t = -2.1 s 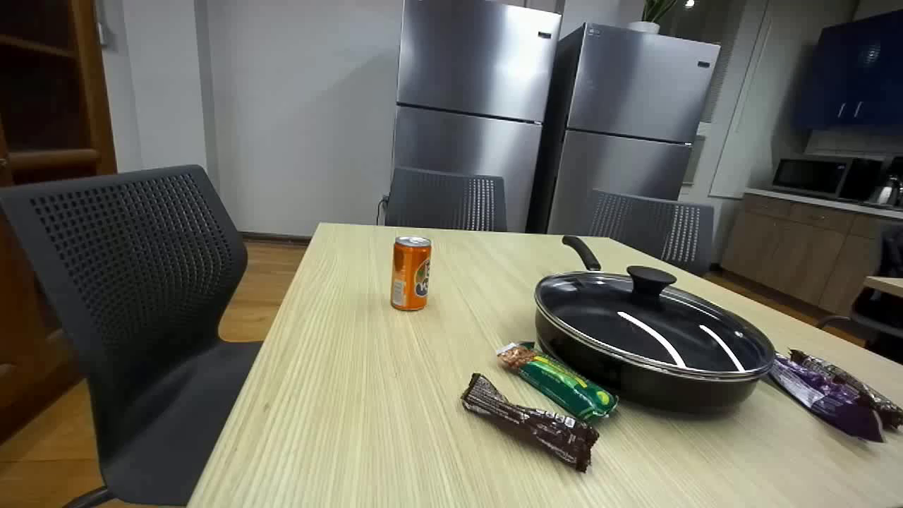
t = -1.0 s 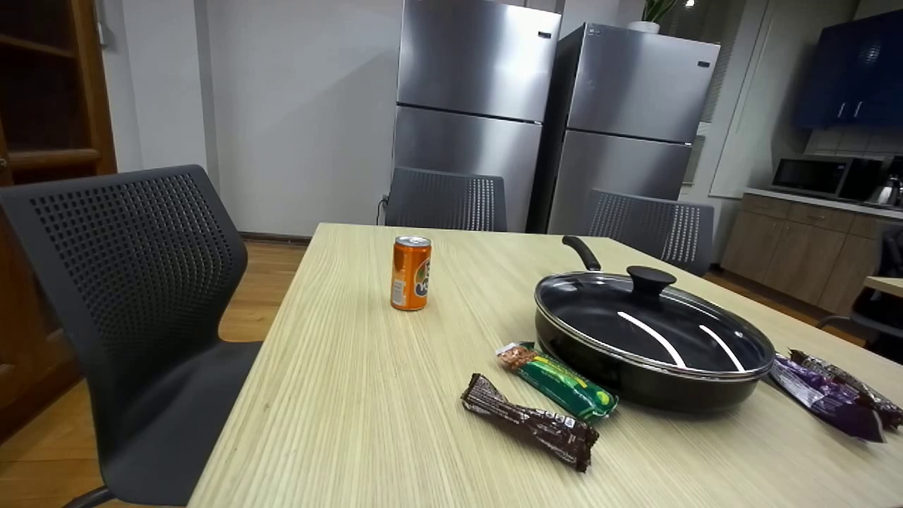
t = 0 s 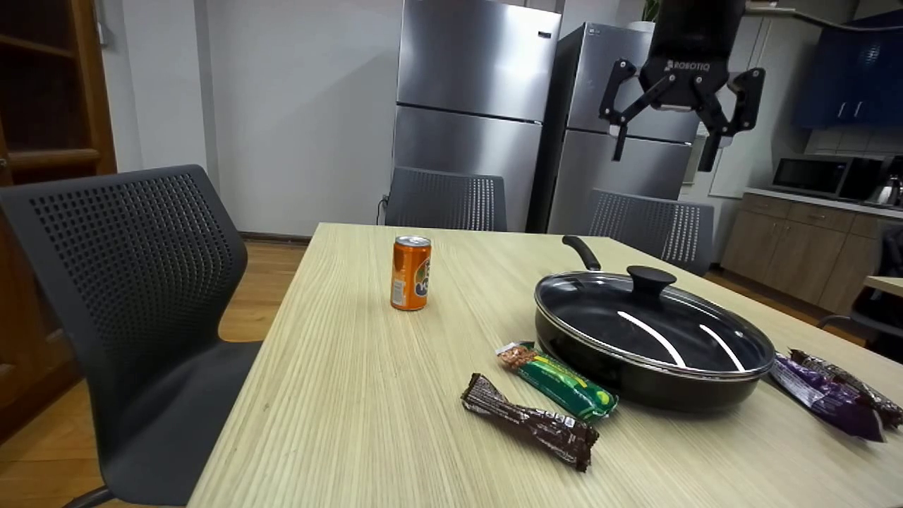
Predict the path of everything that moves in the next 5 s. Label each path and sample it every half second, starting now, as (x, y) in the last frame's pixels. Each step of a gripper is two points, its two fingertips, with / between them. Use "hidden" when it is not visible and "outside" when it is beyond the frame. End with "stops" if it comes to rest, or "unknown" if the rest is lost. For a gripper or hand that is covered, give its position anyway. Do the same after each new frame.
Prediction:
glass pan lid with black knob: (655, 322) (655, 322) (655, 322) (655, 322) (655, 322) (655, 322) (652, 317) (649, 304) (658, 286) (680, 268) (717, 251)
gripper: (699, 170)/(619, 161) (694, 222)/(616, 216) (699, 253)/(620, 247) (699, 265)/(620, 260) (701, 278)/(624, 274) (688, 284)/(626, 280) (677, 284)/(627, 280) (667, 262)/(619, 256) (675, 241)/(626, 235) (705, 234)/(656, 228) (745, 217)/(697, 211)

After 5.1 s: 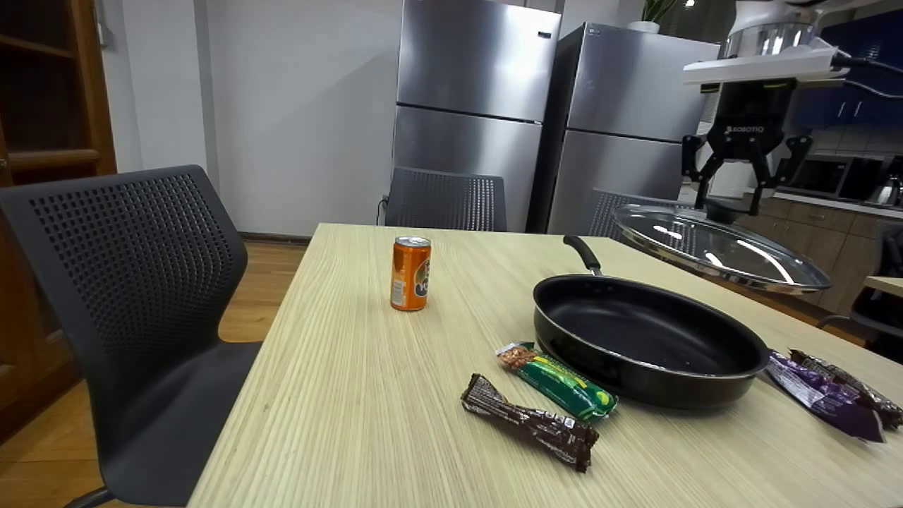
glass pan lid with black knob: (722, 248) (734, 252) (741, 259) (729, 269) (714, 279) (708, 289) (705, 298) stops
gripper: (750, 216)/(702, 210) (768, 218)/(723, 212) (769, 234)/(728, 226) (763, 247)/(726, 239) (737, 262)/(703, 253) (727, 274)/(694, 266) (726, 274)/(693, 266) (728, 263)/(692, 255) (734, 239)/(683, 229) (755, 201)/(697, 191) (762, 201)/(701, 191)

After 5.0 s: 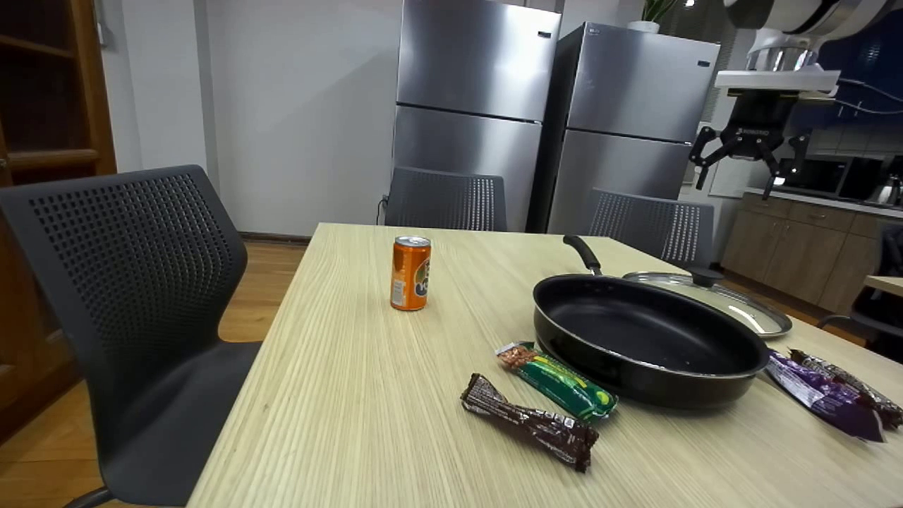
brown and red snack bar: (847, 388) (847, 388) (847, 388) (847, 388) (847, 388) (847, 388) (847, 388) (851, 389) (856, 389) (858, 374) (859, 347)
gripper: (762, 201)/(701, 191) (762, 202)/(702, 192) (784, 226)/(721, 215) (835, 247)/(765, 238) (869, 273)/(795, 265) (871, 311)/(801, 308) (880, 348)/(812, 348) (891, 372)/(822, 372) (884, 380)/(829, 380) (858, 380)/(844, 380) (852, 349)/(843, 348)

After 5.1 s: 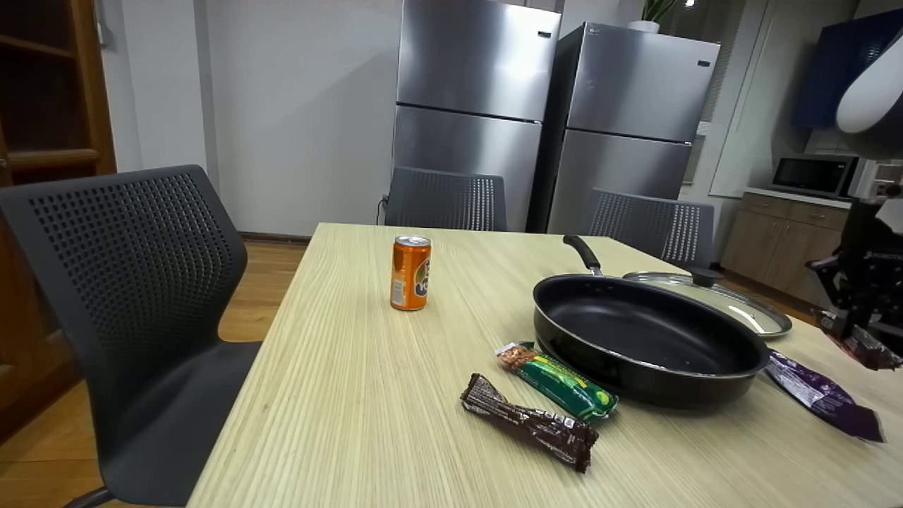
brown and red snack bar: (859, 340) (804, 308) (749, 275) (697, 285) (697, 310) (693, 337) (691, 346) stops
gripper: (852, 336)/(843, 335) (819, 290)/(810, 289) (742, 271)/(735, 270) (690, 280)/(684, 280) (691, 304)/(684, 304) (698, 310)/(681, 310) (742, 296)/(692, 295) (802, 297)/(745, 300) (810, 294)/(752, 298) (849, 326)/(788, 329) (860, 344)/(796, 336)

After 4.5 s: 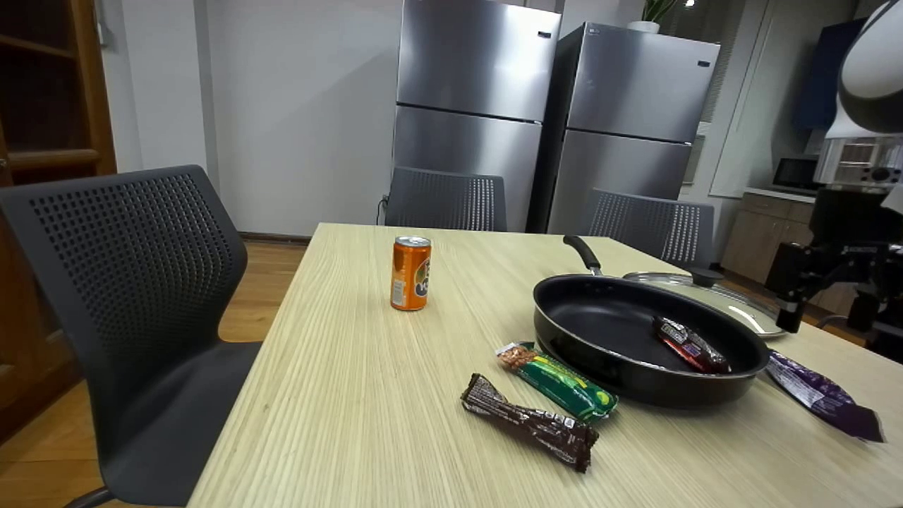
purple snack packet: (824, 397) (824, 397) (824, 397) (824, 397) (824, 397) (824, 397) (824, 397) (832, 388) (834, 375) (802, 330) (760, 293)
gripper: (852, 328)/(791, 331) (859, 345)/(795, 337) (859, 359)/(793, 349) (842, 381)/(779, 374) (844, 389)/(783, 384) (856, 395)/(798, 395) (843, 385)/(800, 386) (824, 388)/(813, 389) (831, 372)/(823, 372) (819, 324)/(812, 324) (753, 291)/(747, 291)

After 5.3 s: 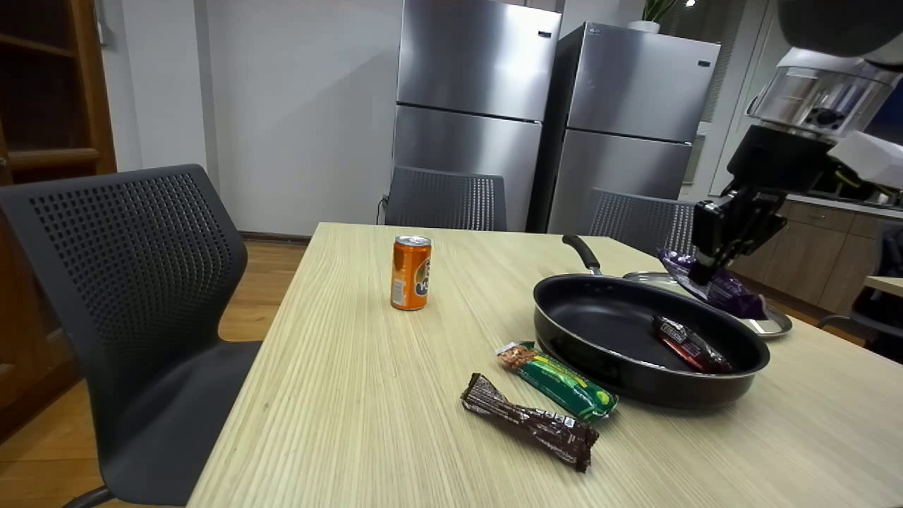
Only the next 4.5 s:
purple snack packet: (713, 285) (683, 290) (684, 302) (666, 322) (650, 340) (647, 340) stops
gripper: (705, 282)/(699, 282) (676, 286)/(671, 286) (679, 299)/(673, 299) (676, 308)/(670, 308) (685, 310)/(662, 307) (708, 308)/(662, 303) (745, 307)/(710, 317) (726, 288)/(702, 308) (716, 285)/(694, 307) (716, 285)/(694, 307)

